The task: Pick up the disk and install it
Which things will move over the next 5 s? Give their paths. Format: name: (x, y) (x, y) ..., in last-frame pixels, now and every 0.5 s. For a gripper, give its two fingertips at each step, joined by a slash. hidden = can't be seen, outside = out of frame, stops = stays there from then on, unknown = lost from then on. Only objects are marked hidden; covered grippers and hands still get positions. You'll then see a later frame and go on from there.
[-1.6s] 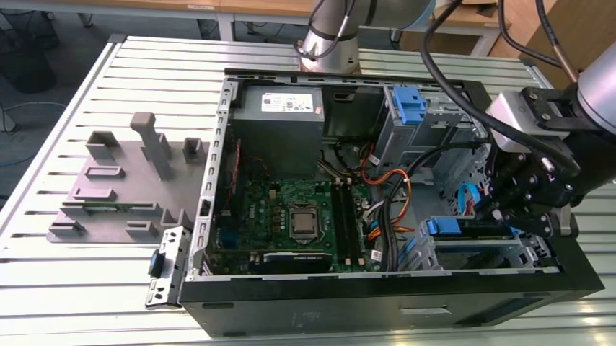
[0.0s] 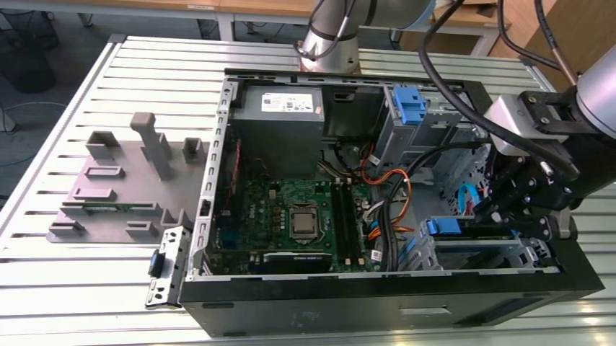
black power connector with orange wires: (475, 215) (475, 216) (474, 217) (472, 218) (472, 219) (472, 219) (473, 218) (477, 216) (484, 212) (487, 211) (489, 210)
black robot gripper: (474, 210)/(479, 218) (473, 211)/(478, 219) (472, 212)/(477, 220) (470, 214)/(475, 221) (470, 215)/(475, 222) (470, 215)/(475, 223) (471, 214)/(476, 222) (475, 209)/(481, 218) (482, 202)/(489, 213) (485, 200)/(493, 212) (487, 199)/(496, 210)

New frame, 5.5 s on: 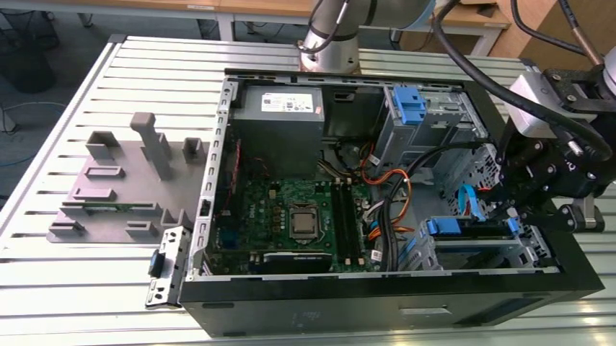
black power connector with orange wires: (491, 210) (492, 209) (492, 209) (496, 206) (500, 205) (500, 204) (500, 203) stops
black robot gripper: (489, 198)/(498, 210) (490, 197)/(499, 209) (490, 196)/(499, 209) (493, 193)/(503, 205) (496, 191)/(506, 203) (496, 191)/(507, 202) (496, 190)/(506, 201) stops

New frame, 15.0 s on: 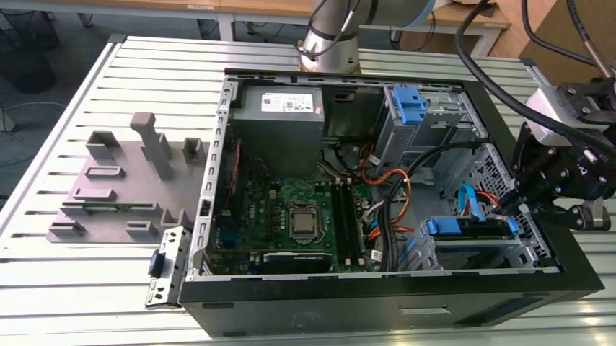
black power connector with orange wires: (500, 209) (498, 213) (497, 216) (497, 217) stops
black robot gripper: (501, 201)/(506, 210) (500, 204)/(505, 213) (500, 207)/(504, 216) (500, 209)/(504, 217) (500, 210)/(504, 219) (500, 212)/(504, 220) (500, 212)/(504, 221) (495, 213)/(500, 222) stops

